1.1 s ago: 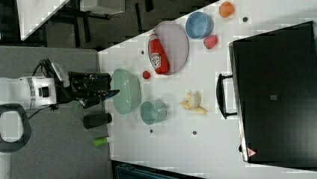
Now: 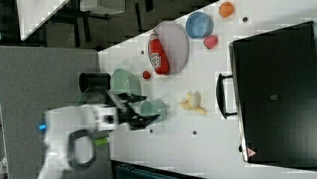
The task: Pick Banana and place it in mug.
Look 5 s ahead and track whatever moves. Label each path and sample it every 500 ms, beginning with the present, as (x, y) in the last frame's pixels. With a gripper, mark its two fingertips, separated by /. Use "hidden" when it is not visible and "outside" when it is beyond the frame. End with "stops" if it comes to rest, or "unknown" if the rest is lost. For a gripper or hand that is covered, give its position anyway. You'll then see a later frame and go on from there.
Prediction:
peeled yellow toy banana: (193, 103) (193, 103) (193, 103) (189, 103) (181, 101) (163, 102) (120, 116) (109, 125) (118, 124) (131, 119) (145, 115)
black two-finger robot gripper: (147, 98)/(160, 116) (163, 98)/(176, 114) (180, 98)/(191, 113) (185, 98)/(196, 110) (176, 97)/(186, 105) (158, 100)/(167, 105) (113, 113)/(123, 119) (104, 121)/(111, 128) (110, 118)/(117, 128) (120, 114)/(127, 126) (130, 109)/(137, 125)

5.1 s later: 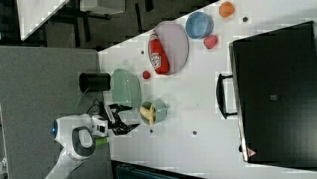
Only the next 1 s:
black two-finger robot gripper: (133, 108)/(140, 124) (111, 105)/(121, 125) (90, 101)/(103, 126)

